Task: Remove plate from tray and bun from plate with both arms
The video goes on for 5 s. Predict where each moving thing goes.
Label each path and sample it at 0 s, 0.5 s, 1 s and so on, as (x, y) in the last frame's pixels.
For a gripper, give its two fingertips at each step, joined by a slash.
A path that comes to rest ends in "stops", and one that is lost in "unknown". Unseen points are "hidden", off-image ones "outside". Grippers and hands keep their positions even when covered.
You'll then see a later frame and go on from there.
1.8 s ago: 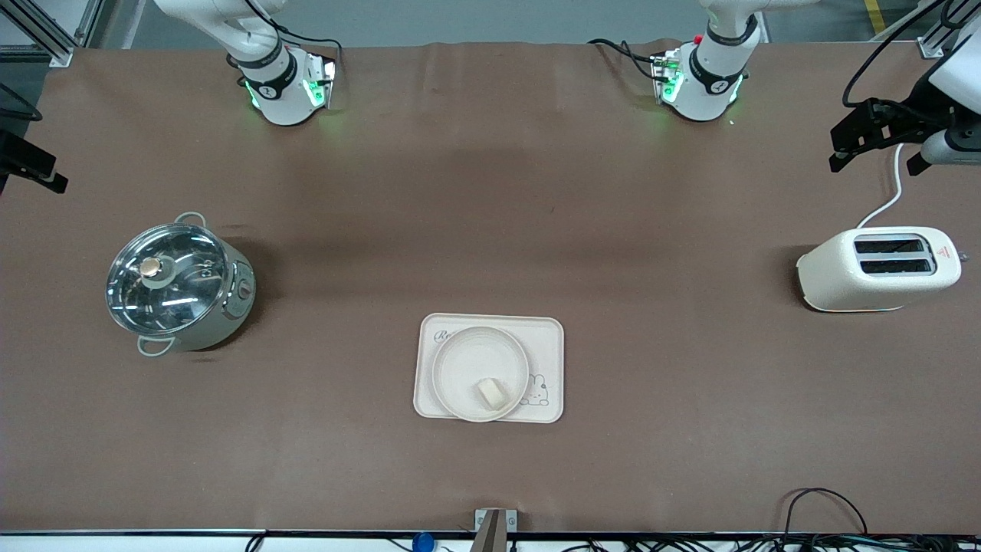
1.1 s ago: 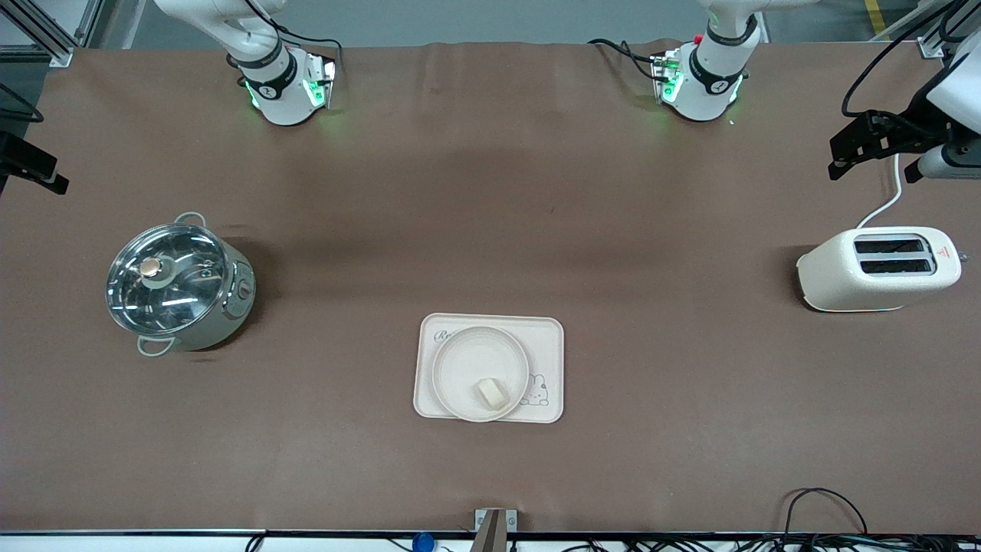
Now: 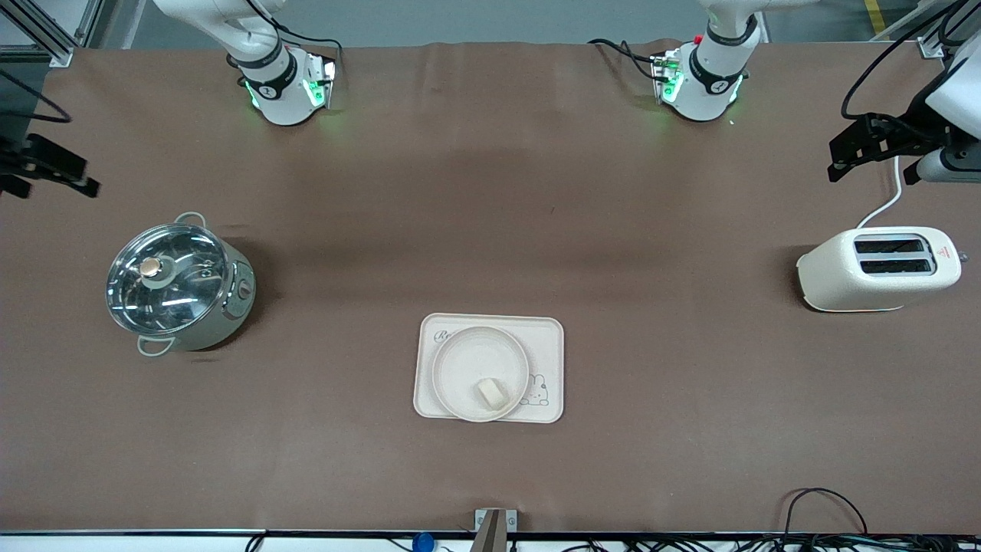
round cream plate: (481, 373) (481, 373) (481, 373) (481, 373) (481, 367) (488, 328) (506, 260) (502, 246) (495, 255) stops
small white bun: (490, 393) (490, 393) (490, 393) (490, 393) (490, 374) (481, 308) (473, 257) (473, 244) (468, 253) stops
robot's left gripper: (834, 177)/(903, 179) (834, 177)/(904, 179) (833, 179)/(902, 181) (832, 180)/(901, 182) (830, 183)/(898, 185) (817, 192)/(884, 196) (763, 231)/(824, 233) (675, 252)/(725, 240) (623, 261)/(668, 246) (557, 271)/(594, 248) (488, 258)/(515, 230)
robot's right gripper: (36, 191)/(97, 192) (323, 312)/(366, 310) (408, 353)/(444, 354) (425, 359)/(450, 361) (432, 366)/(434, 366) (436, 345)/(438, 345) (471, 256)/(472, 255) (458, 258)/(459, 258) (449, 267)/(461, 263) (425, 283)/(459, 277) (265, 295)/(302, 293)

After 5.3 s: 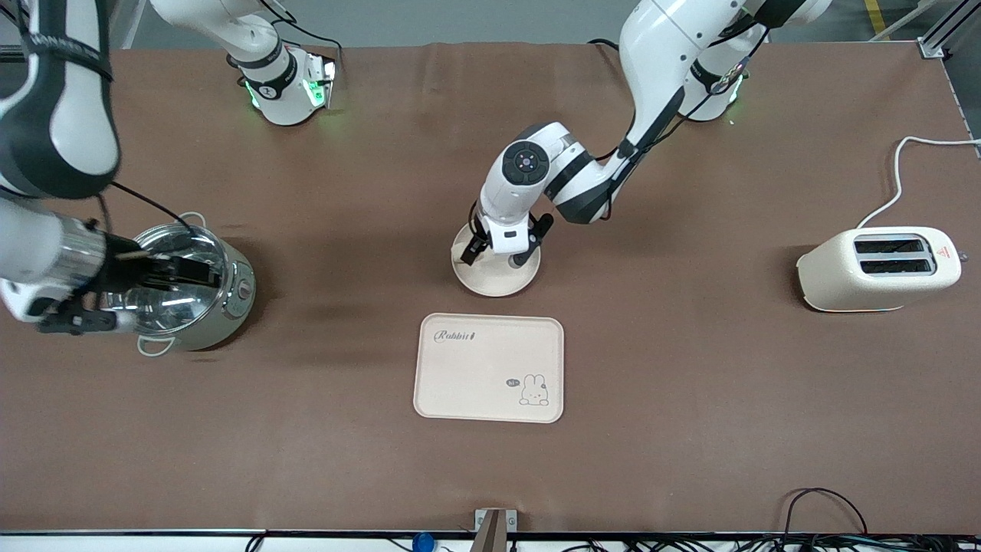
small white bun: (468, 253) (468, 253) (468, 253) (474, 256) (536, 288) (660, 321) (687, 327) (697, 332) stops
robot's left gripper: (469, 258)/(489, 229) (459, 263)/(474, 238) (463, 258)/(469, 248) (467, 257)/(468, 255) (538, 291)/(539, 289) (670, 324)/(672, 322) (704, 329)/(710, 324) (702, 349)/(731, 322) (756, 349)/(804, 326) (806, 275)/(873, 267) (811, 198)/(879, 198)
robot's right gripper: (170, 282)/(214, 280) (29, 246)/(83, 246) outside/(43, 195) (10, 197)/(78, 199) (21, 198)/(89, 199) (24, 198)/(93, 198) (29, 198)/(98, 198) stops

